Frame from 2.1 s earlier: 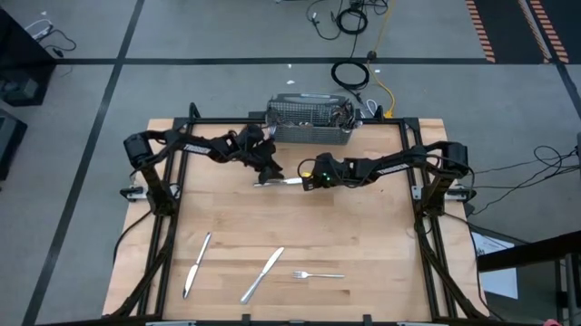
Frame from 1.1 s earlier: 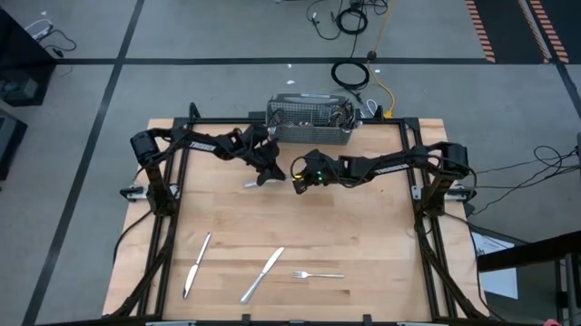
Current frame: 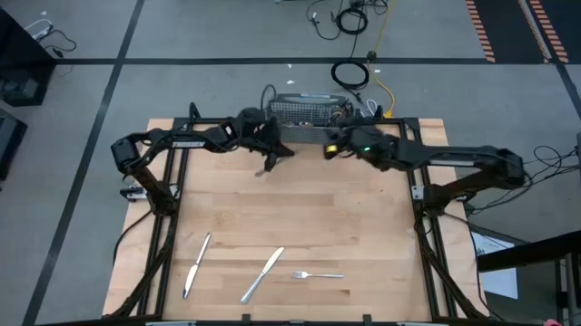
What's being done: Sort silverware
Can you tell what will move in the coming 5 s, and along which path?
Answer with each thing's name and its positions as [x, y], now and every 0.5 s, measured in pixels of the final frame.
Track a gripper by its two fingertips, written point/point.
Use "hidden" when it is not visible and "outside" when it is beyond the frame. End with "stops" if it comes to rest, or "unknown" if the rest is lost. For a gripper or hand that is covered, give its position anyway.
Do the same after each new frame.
silver table knife: [273, 163] [291, 80] [324, 87] [329, 103] [332, 110] [334, 113] stops
silver fork: [318, 275] [318, 275] [318, 275] [318, 275] [318, 275] [318, 275] [318, 275] [317, 275] [317, 275] [316, 272] [303, 229]
robot's left gripper: [293, 155]/[293, 155] [295, 73]/[295, 73] [326, 75]/[326, 75] [330, 85]/[331, 85] [332, 91]/[336, 92] [331, 79]/[341, 86] [267, 71]/[275, 85] [212, 155]/[206, 169] [215, 180]/[207, 195] [215, 177]/[209, 192] [218, 167]/[213, 184]
robot's right gripper: [324, 129]/[333, 124] [346, 115]/[356, 111] [352, 119]/[362, 114] [378, 113]/[387, 109] [380, 114]/[389, 110] [372, 125]/[380, 119] [342, 193]/[344, 183] [315, 247]/[316, 236] [307, 280]/[307, 269] [313, 269]/[313, 268] [307, 223]/[307, 223]

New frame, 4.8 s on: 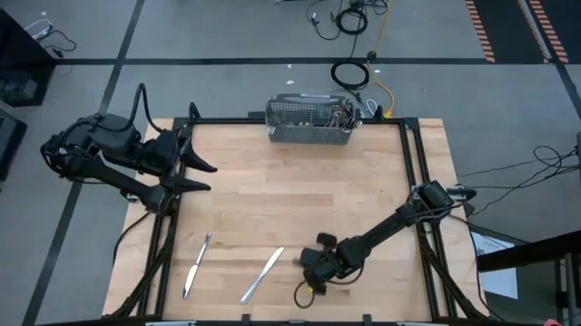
silver fork: [316, 268] [283, 170] [281, 95] [272, 85] [268, 93] [269, 94] [270, 95] [269, 102] [269, 110] stops
robot's left gripper: [217, 173]/[211, 189] [218, 164]/[214, 181] [219, 155]/[216, 173] [219, 150]/[218, 167] [219, 150]/[218, 168] [219, 151]/[218, 168] [218, 152]/[217, 169] [218, 151]/[217, 168] [218, 151]/[218, 167] [228, 184]/[231, 196] [217, 225]/[227, 228]
robot's right gripper: [310, 259]/[310, 259] [278, 165]/[278, 165] [277, 87]/[277, 87] [266, 71]/[266, 71] [263, 84]/[263, 84] [266, 86]/[266, 86] [268, 87]/[268, 86] [267, 87]/[269, 86] [269, 94]/[275, 90] [296, 74]/[304, 62] [350, 85]/[358, 72]

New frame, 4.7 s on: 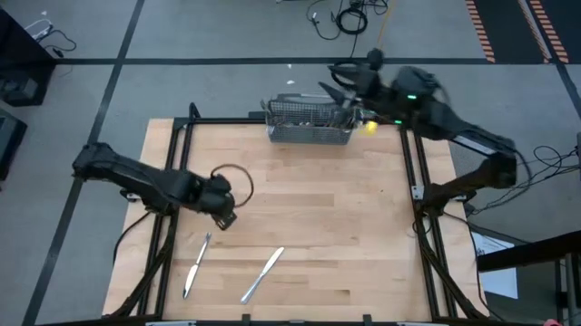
silver table knife: [196, 266] [197, 267] [197, 267] [198, 267] [219, 245] [235, 227] [235, 227] [236, 227] [241, 222] [254, 213] [267, 204]
robot's left gripper: [218, 201]/[226, 209] [212, 237]/[222, 239] [200, 246]/[211, 247] [206, 246]/[207, 247] [240, 212]/[240, 212] [249, 191]/[249, 191] [227, 213]/[240, 215] [230, 214]/[245, 215] [244, 210]/[246, 211] [271, 197]/[271, 198] [286, 181]/[286, 181]
robot's right gripper: [321, 79]/[329, 65] [358, 91]/[366, 77] [354, 99]/[361, 86] [355, 101]/[361, 88] [358, 112]/[364, 100] [347, 153]/[350, 143] [342, 159]/[345, 149] [342, 155]/[346, 145] [342, 155]/[346, 145] [345, 156]/[350, 148] [338, 172]/[343, 165]

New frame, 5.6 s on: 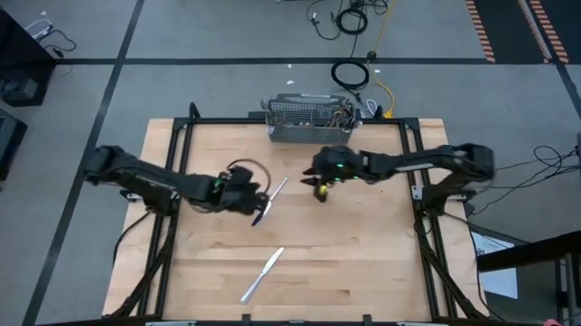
silver table knife: [270, 202] [270, 202] [269, 202] [262, 187] [263, 183] stops
robot's left gripper: [261, 183]/[261, 184] [248, 194]/[248, 194] [244, 196]/[245, 196] [244, 190]/[250, 192] [239, 181]/[250, 184] [240, 172]/[251, 176] [237, 165]/[247, 170] [244, 160]/[253, 165] [245, 158]/[254, 164] [244, 156]/[253, 162] [243, 158]/[250, 166]
robot's right gripper: [302, 180]/[303, 173] [274, 180]/[275, 180] [282, 174]/[282, 174] [290, 180]/[290, 180] [290, 179]/[290, 179] [283, 179]/[283, 179] [283, 184]/[283, 184] [288, 190]/[288, 190] [284, 176]/[284, 176] [286, 180]/[286, 180] [290, 184]/[290, 184]

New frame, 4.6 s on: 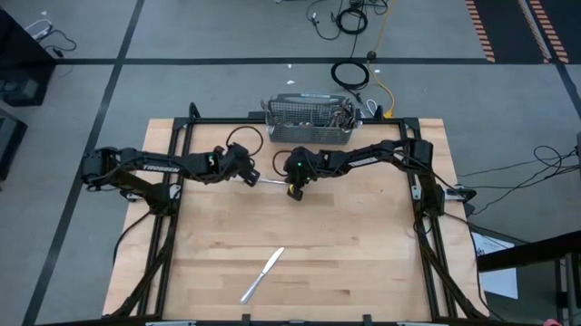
silver table knife: [261, 180] [262, 181] [264, 183] [264, 183] [265, 183] [267, 183] [268, 183] [270, 182] [271, 181] [271, 179] [276, 181]
robot's left gripper: [244, 157]/[253, 163] [243, 160]/[249, 170] [248, 172]/[251, 183] [248, 177]/[251, 188] [251, 185]/[252, 187] [253, 184]/[253, 185] [254, 174]/[254, 174] [249, 165]/[250, 167] [245, 162]/[248, 169] [244, 161]/[247, 168] [241, 158]/[244, 164]
robot's right gripper: [287, 181]/[287, 181] [290, 184]/[290, 184] [289, 184]/[289, 184] [288, 185]/[288, 185] [287, 186]/[287, 186] [287, 186]/[287, 186] [285, 183]/[285, 183] [275, 176]/[275, 173] [264, 180]/[269, 168] [276, 183]/[278, 180] [280, 184]/[280, 184]

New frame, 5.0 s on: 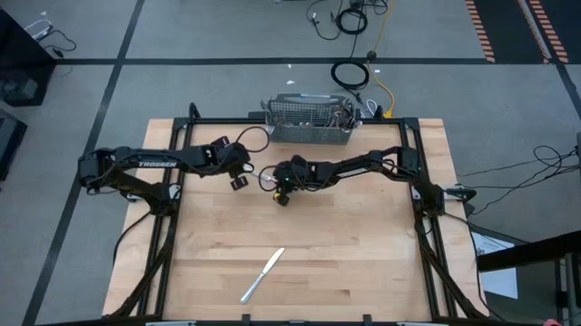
silver table knife: [276, 181] [283, 182] [283, 181] [283, 181] [283, 181] [284, 181] [284, 181] [286, 182] [291, 186] stops
robot's left gripper: [241, 158]/[244, 164] [243, 150]/[246, 156] [266, 156]/[267, 162] [259, 164]/[259, 165] [261, 167]/[261, 167] [261, 171]/[261, 171] [262, 162]/[262, 162] [261, 172]/[261, 172] [265, 180]/[265, 180] [268, 184]/[268, 184] [270, 179]/[270, 180]
robot's right gripper: [280, 184]/[280, 184] [289, 186]/[289, 186] [286, 189]/[286, 189] [311, 176]/[311, 176] [310, 174]/[310, 174] [310, 174]/[310, 174] [311, 172]/[311, 172] [310, 172]/[310, 172] [298, 183]/[303, 174] [305, 198]/[309, 191] [308, 195]/[308, 195]

